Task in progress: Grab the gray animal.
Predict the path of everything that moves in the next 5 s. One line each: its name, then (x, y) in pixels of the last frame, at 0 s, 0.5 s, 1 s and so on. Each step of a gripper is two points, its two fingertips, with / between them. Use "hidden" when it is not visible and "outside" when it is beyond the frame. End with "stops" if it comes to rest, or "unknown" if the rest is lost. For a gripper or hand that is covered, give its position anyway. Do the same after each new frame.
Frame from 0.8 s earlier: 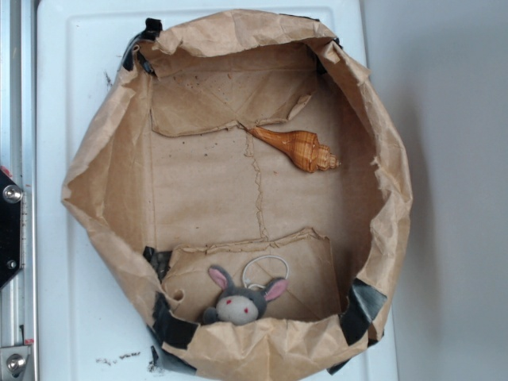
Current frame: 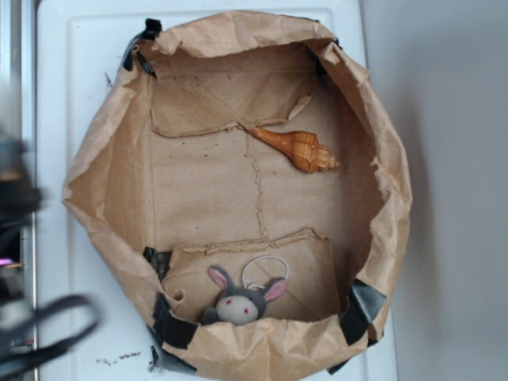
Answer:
black robot gripper: outside outside (147, 171)/(216, 279) (149, 179)/(217, 286) (176, 197)/(271, 271) (199, 209)/(286, 276) (187, 218)/(261, 290) (155, 221)/(225, 301) (177, 226)/(256, 296) (201, 231)/(284, 291) (176, 244)/(254, 303)

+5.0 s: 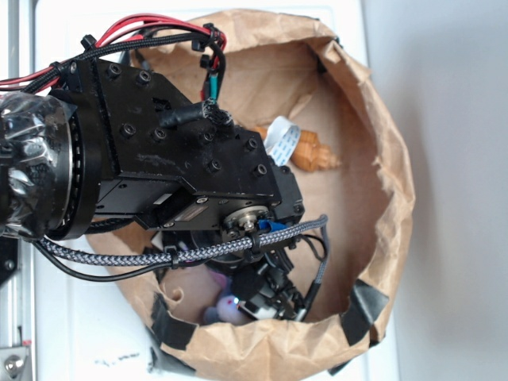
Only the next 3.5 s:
black robot gripper: (176, 244)/(254, 303) (165, 258)/(241, 311) (162, 258)/(234, 310) (160, 258)/(232, 310) (164, 259)/(237, 311) (196, 263)/(279, 307) (202, 281)/(282, 315) (205, 292)/(275, 319)

